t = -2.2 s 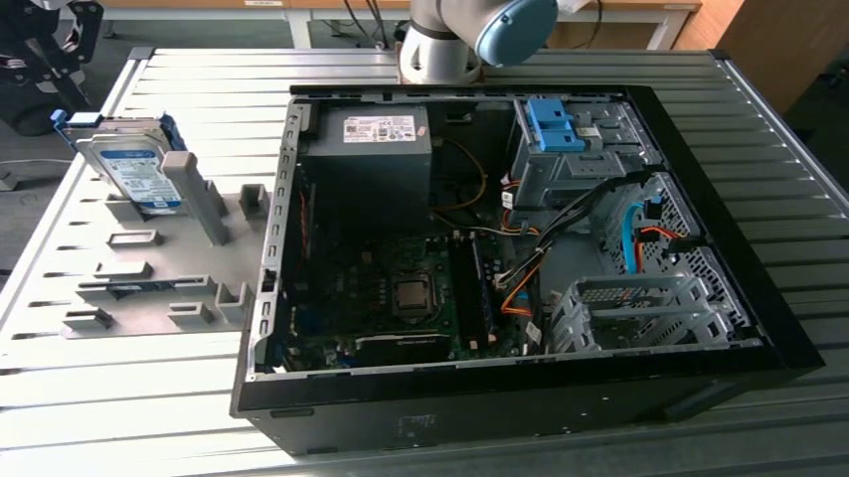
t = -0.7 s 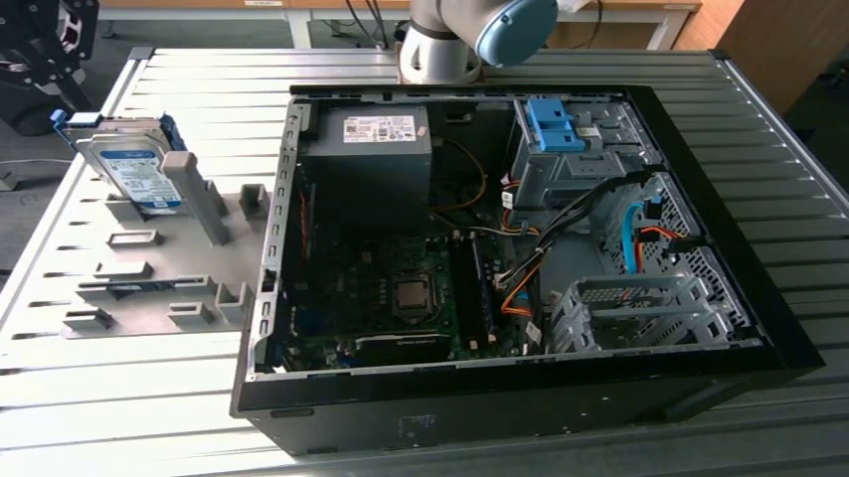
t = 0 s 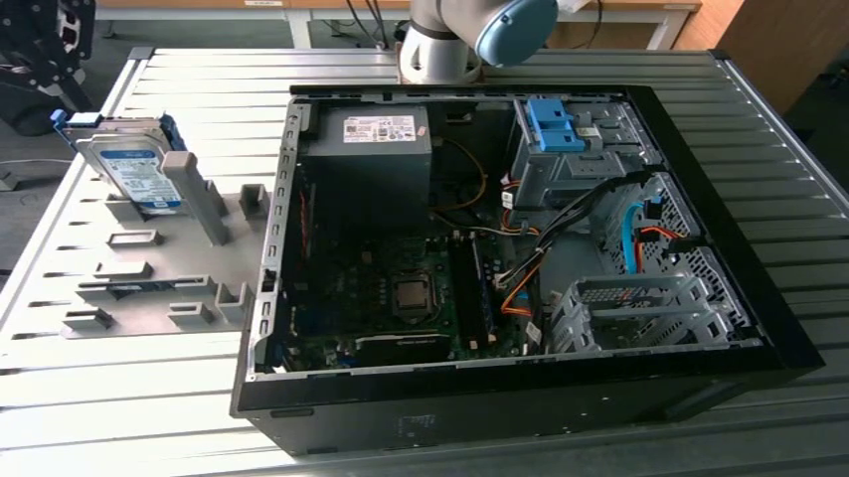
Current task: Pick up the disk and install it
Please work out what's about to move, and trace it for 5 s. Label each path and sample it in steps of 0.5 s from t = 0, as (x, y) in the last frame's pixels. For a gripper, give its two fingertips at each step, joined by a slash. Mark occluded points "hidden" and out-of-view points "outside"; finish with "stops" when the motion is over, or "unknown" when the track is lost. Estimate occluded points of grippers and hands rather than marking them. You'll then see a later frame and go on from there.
gripper: (89, 112)/(89, 112) (89, 112)/(89, 113) (89, 113)/(89, 114) (89, 114)/(89, 114) (89, 115)/(89, 115) (88, 113)/(88, 114) (88, 107)/(80, 116) (91, 105)/(74, 126) (94, 110)/(75, 133) stops

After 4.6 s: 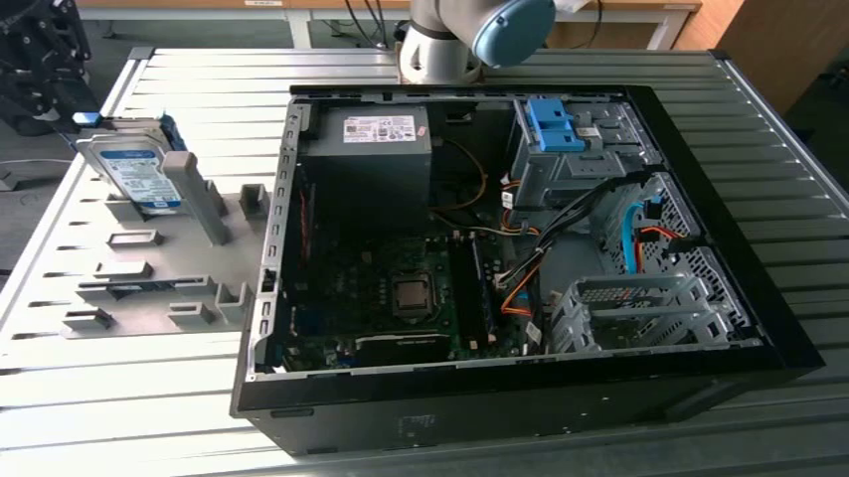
gripper: (95, 112)/(78, 136) (96, 114)/(79, 138) (98, 119)/(81, 142) (101, 124)/(84, 147) (103, 125)/(87, 148) (105, 126)/(88, 149) (106, 129)/(90, 152) stops

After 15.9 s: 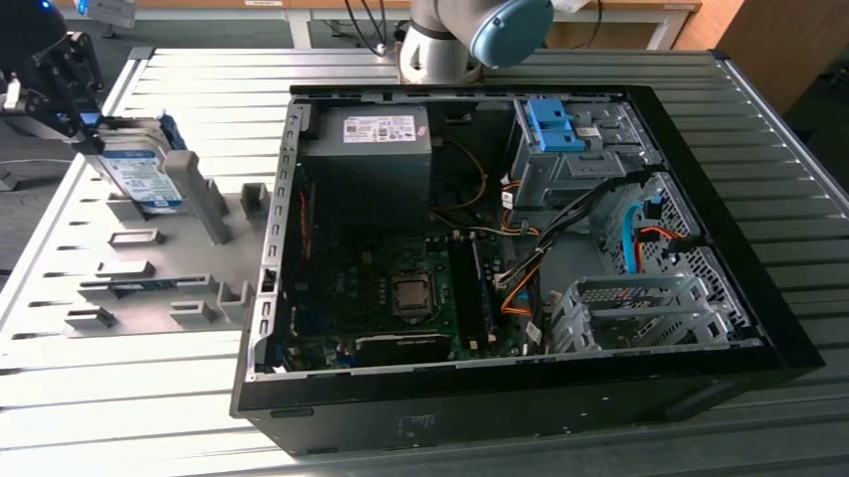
hard disk in blue caddy: (135, 163) (134, 160) (132, 157) (130, 154) (129, 151) (125, 147) (123, 143) (121, 140) (119, 135) (115, 130) (113, 127)
gripper: (107, 140)/(99, 156) (106, 137)/(97, 154) (104, 134)/(95, 151) (102, 131)/(93, 147) (99, 127)/(90, 143) (96, 123)/(87, 139) (94, 119)/(84, 135) (90, 115)/(80, 131) (87, 110)/(76, 126) (82, 103)/(71, 119) (78, 97)/(67, 113)

